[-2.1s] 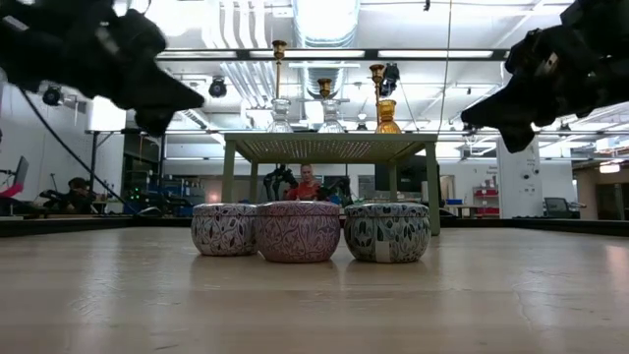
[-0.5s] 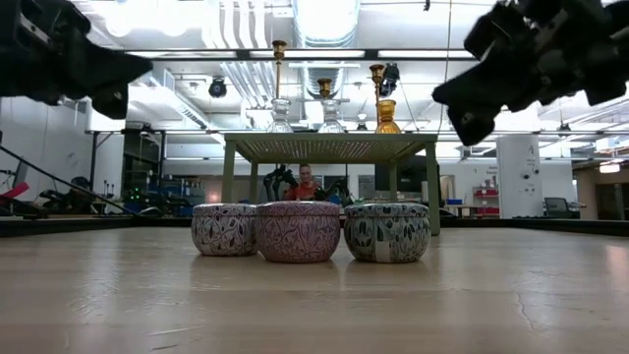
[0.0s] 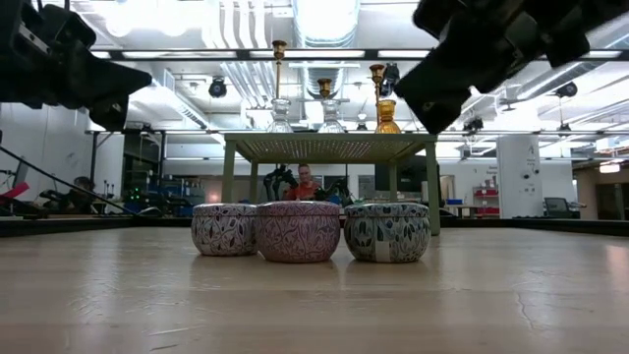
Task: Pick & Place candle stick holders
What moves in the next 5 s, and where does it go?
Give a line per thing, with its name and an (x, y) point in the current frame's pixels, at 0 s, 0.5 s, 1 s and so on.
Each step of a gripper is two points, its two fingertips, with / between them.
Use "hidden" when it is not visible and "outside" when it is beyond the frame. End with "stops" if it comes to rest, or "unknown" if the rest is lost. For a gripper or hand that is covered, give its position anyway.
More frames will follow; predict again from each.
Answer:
robot's right gripper: (397, 91)/(397, 92) (403, 117)/(403, 117) (389, 146)/(388, 147) (393, 135)/(376, 151) (413, 145)/(377, 166) (406, 172)/(366, 187) (393, 206)/(357, 210) (402, 258)/(364, 248) (398, 246)/(361, 240) stops

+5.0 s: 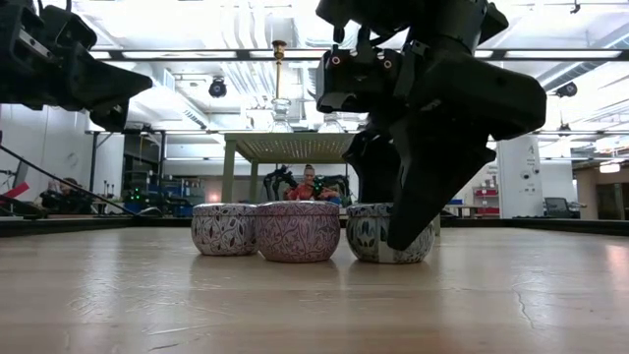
green patterned candle tin: (390, 233) (389, 213) (399, 168) (399, 130) (391, 102) (391, 107) (393, 112) (395, 114) (397, 116) (394, 121) (392, 122)
robot's right gripper: (395, 246)/(364, 240) (392, 225)/(363, 225) (399, 170)/(372, 181) (398, 134)/(384, 148) (374, 98)/(381, 111) (375, 108)/(388, 117) (377, 113)/(391, 122) (378, 115)/(391, 122) (380, 117)/(393, 125) (376, 123)/(390, 129) (370, 126)/(384, 131)

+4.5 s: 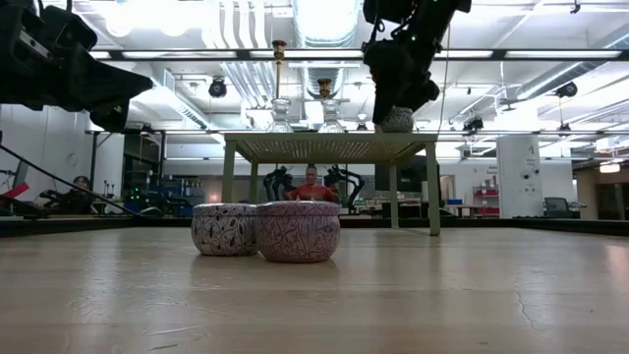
robot's left gripper: (151, 100)/(151, 100) (151, 100)/(151, 100) (151, 100)/(151, 100) (151, 100)/(151, 100) (151, 100)/(151, 100) (151, 100)/(151, 100) (151, 100)/(151, 99) (151, 100)/(151, 100) (151, 100)/(151, 100) (153, 86)/(153, 86) (164, 79)/(161, 74)
robot's right gripper: (376, 123)/(390, 129) (370, 126)/(384, 131) (371, 127)/(385, 131) (371, 127)/(384, 131) (366, 119)/(381, 124) (363, 103)/(378, 110) (354, 79)/(364, 91) outside/(324, 14) outside (445, 3)/(445, 3) (484, 47)/(484, 47)

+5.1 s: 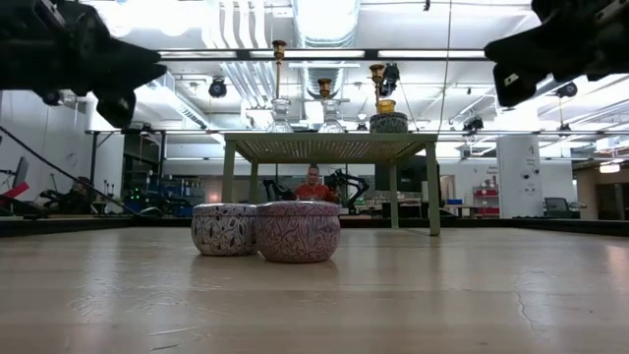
white patterned candle tin: (227, 229) (227, 229) (227, 229) (227, 229) (227, 229) (227, 229) (229, 229) (241, 207) (270, 153) (298, 99) (313, 108)
robot's left gripper: (169, 84)/(165, 75) (215, 93)/(192, 56) (244, 151)/(218, 133) (251, 206)/(223, 208) (249, 225)/(225, 231) (250, 223)/(230, 228) (250, 222)/(234, 227) (250, 221)/(234, 225) (254, 177)/(248, 173) (295, 101)/(307, 87) (302, 86)/(325, 74)
robot's right gripper: (485, 51)/(485, 51) (486, 55)/(486, 55) (486, 63)/(486, 63) (479, 70)/(479, 70) stops

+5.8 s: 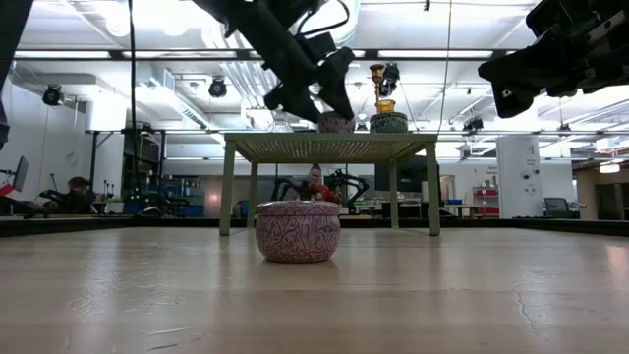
pink patterned candle tin: (298, 231) (298, 231) (298, 231) (298, 231) (298, 231) (298, 231) (298, 231) (297, 231) (296, 230) (280, 136) (273, 102)
robot's left gripper: (322, 120)/(346, 115) (321, 123)/(347, 118) (327, 106)/(352, 101) (324, 78)/(337, 69) (301, 121)/(292, 111) (302, 178)/(288, 175) (311, 230)/(299, 242) (318, 231)/(310, 241) (315, 225)/(308, 233) (285, 119)/(291, 114) (267, 101)/(288, 93)

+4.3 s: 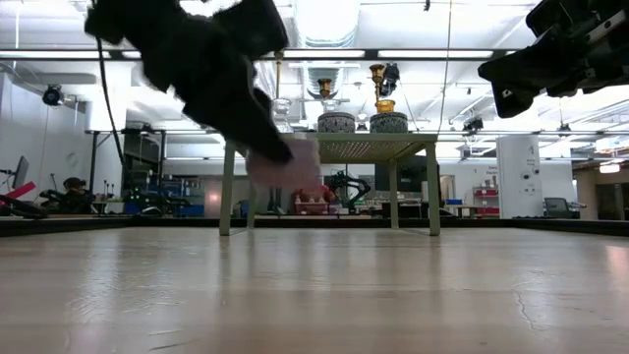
pink patterned candle tin: (284, 163) (274, 96) (270, 110) (274, 114) (278, 119) (282, 123) stops
robot's left gripper: (299, 165)/(294, 163) (270, 97)/(289, 87) (262, 107)/(284, 101) (268, 124)/(290, 120) (273, 126)/(295, 122) (272, 127)/(299, 122) (275, 110)/(301, 103) (282, 89)/(304, 82) (290, 34)/(291, 30) (215, 60)/(215, 59) (171, 98)/(171, 97)

